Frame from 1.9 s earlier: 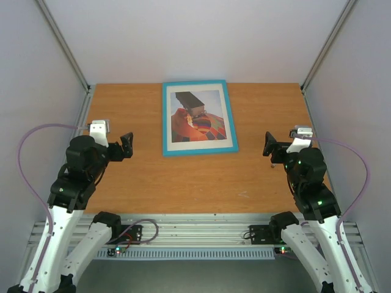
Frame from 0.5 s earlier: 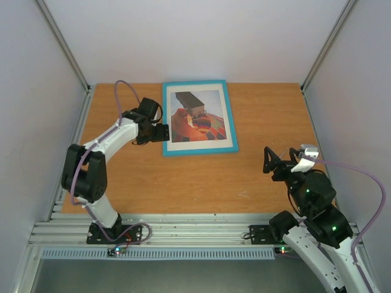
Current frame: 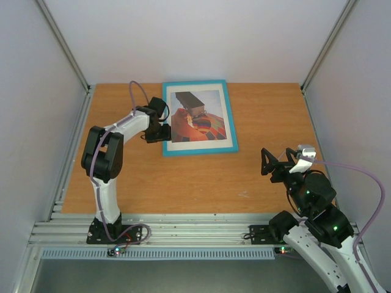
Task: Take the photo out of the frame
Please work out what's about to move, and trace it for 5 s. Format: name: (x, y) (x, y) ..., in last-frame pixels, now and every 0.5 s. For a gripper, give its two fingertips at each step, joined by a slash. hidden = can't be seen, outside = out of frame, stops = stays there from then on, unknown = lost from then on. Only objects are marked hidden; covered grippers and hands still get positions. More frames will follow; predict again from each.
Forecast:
teal picture frame with photo: (197, 116) (197, 117) (197, 118) (198, 126) (199, 140) (195, 145) (193, 143) stops
robot's left gripper: (158, 140)/(170, 139) (159, 141)/(168, 141) (163, 143)/(168, 143) (162, 152)/(166, 152) (160, 169)/(163, 169) (157, 175)/(161, 175) (157, 175)/(161, 174) (157, 174)/(161, 173) stops
robot's right gripper: (261, 152)/(288, 144) (260, 151)/(287, 143) (251, 151)/(277, 141) (244, 149)/(269, 138) (229, 156)/(249, 142) (214, 172)/(230, 154) (195, 195)/(201, 172) (192, 196)/(193, 173) (188, 192)/(189, 170) (188, 194)/(188, 173) (188, 185)/(187, 169)

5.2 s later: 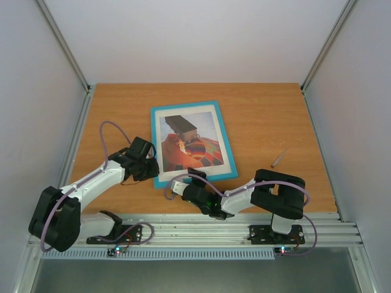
teal picture frame with photo: (191, 142) (191, 141) (192, 138) (190, 132) (183, 122) (180, 110) (184, 114) (188, 120) (189, 123) (189, 124) (188, 128)
robot's left gripper: (155, 173)/(159, 172) (155, 171)/(158, 170) (151, 156)/(153, 155) (122, 153)/(133, 146) (107, 159)/(122, 150) (107, 160)/(123, 150) (118, 163)/(133, 153) (126, 167)/(141, 157) (143, 166)/(155, 154) (157, 162)/(164, 155) (163, 166)/(166, 163)
robot's right gripper: (186, 182)/(185, 168) (185, 178)/(184, 168) (186, 172)/(185, 168) (180, 165)/(179, 160) (174, 146)/(175, 140) (181, 123)/(185, 118) (199, 125)/(204, 123) (201, 139)/(204, 139) (202, 143)/(205, 143) (202, 144)/(205, 145) (203, 151)/(208, 153)

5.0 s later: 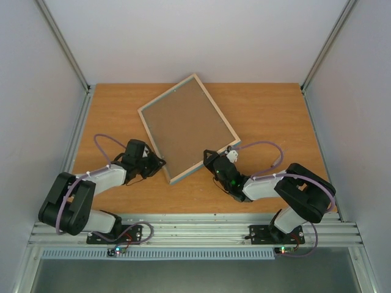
teal picture frame with photo: (188, 128) (189, 132) (189, 135) (189, 135) (189, 135) (190, 136) (196, 142) (199, 145) stops
robot's left gripper: (163, 165)/(166, 163) (164, 167)/(166, 165) (164, 166)/(166, 165) (162, 168)/(167, 165) (158, 165)/(168, 159) (160, 162)/(171, 155) (162, 162)/(174, 157) (156, 165)/(171, 159) (136, 160)/(156, 154) (133, 161)/(154, 155) (133, 160)/(154, 155)
robot's right gripper: (203, 151)/(208, 153) (203, 162)/(212, 164) (206, 166)/(221, 168) (216, 144)/(232, 141) (221, 141)/(236, 137) (221, 147)/(235, 143) (223, 167)/(238, 163) (228, 164)/(245, 160) (255, 152)/(274, 152) (269, 157)/(283, 159) (271, 158)/(280, 159)

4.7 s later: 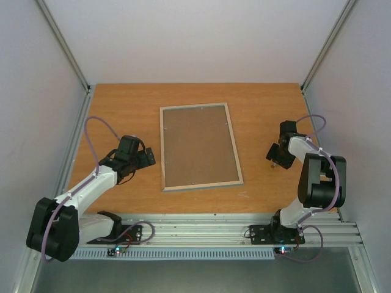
small clear-handled screwdriver: (279, 158) (279, 158) (279, 158) (259, 144) (220, 138) (194, 152) (185, 151) (182, 154) (179, 156) stops
robot's left gripper: (133, 161)/(154, 155) (133, 160)/(153, 155) (132, 159)/(153, 154) (142, 156)/(161, 151) (158, 152)/(171, 144) (172, 149)/(179, 142) (179, 148)/(183, 143) (183, 145)/(183, 145) (180, 150)/(180, 150) stops
robot's right gripper: (270, 157)/(281, 159) (272, 158)/(279, 159) (274, 157)/(277, 158) (256, 143)/(258, 143) (222, 148)/(223, 146) (198, 161)/(199, 158) (188, 160)/(190, 158) (186, 161)/(187, 159) (183, 163)/(187, 156) (184, 164)/(187, 158) (183, 163)/(185, 161)

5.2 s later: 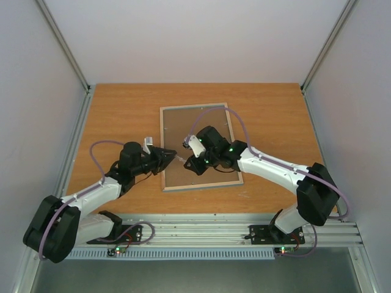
teal picture frame with photo: (199, 145) (199, 145) (199, 145) (199, 145) (199, 145) (199, 145) (199, 145) (199, 145) (200, 146) (201, 146) (202, 153)
small clear-handled screwdriver: (180, 159) (178, 157) (177, 158) (177, 161) (176, 162) (175, 164) (175, 168) (182, 171) (188, 166) (195, 160) (191, 153)
robot's left gripper: (175, 155)/(176, 152) (152, 167)/(159, 159) (156, 170)/(163, 164) (160, 168)/(163, 166) (161, 168)/(164, 166) (161, 167)/(164, 166) (160, 168)/(163, 166) (154, 161)/(163, 156) (158, 151)/(167, 148) (165, 152)/(168, 152) (167, 161)/(170, 161)
robot's right gripper: (185, 165)/(186, 163) (184, 163)/(185, 160) (181, 163)/(182, 161) (180, 166)/(181, 164) (179, 168)/(180, 166) (181, 171)/(181, 168) (181, 174)/(182, 171) (192, 175)/(193, 172) (199, 168)/(200, 166) (199, 166)/(201, 164) (196, 156)/(197, 154)

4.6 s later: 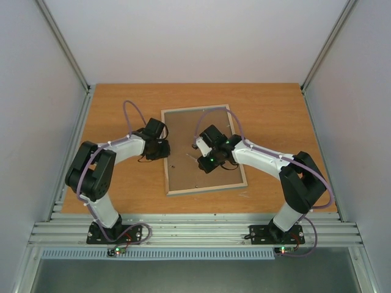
teal picture frame with photo: (201, 148) (203, 155) (205, 161) (206, 163) (206, 164) (206, 164) (206, 164) (206, 165) (206, 165) (206, 165) (195, 162)
small clear-handled screwdriver: (195, 159) (189, 151) (183, 144) (181, 145) (180, 145) (179, 146) (179, 147) (179, 150) (180, 157) (184, 164) (194, 161)
robot's left gripper: (165, 154)/(168, 154) (167, 162)/(170, 162) (168, 166)/(171, 166) (169, 168)/(172, 168) (169, 168)/(172, 168) (169, 169)/(171, 168) (169, 169)/(172, 169) (169, 170)/(171, 170) (169, 170)/(171, 170) (168, 170)/(171, 170) (162, 171)/(165, 170)
robot's right gripper: (199, 165)/(201, 163) (194, 154)/(195, 152) (187, 149)/(188, 147) (183, 148)/(184, 146) (182, 151)/(183, 149) (182, 153)/(184, 151) (183, 154)/(184, 152) (183, 155)/(184, 153) (185, 166)/(186, 164) (188, 172)/(189, 170) (198, 166)/(199, 163)

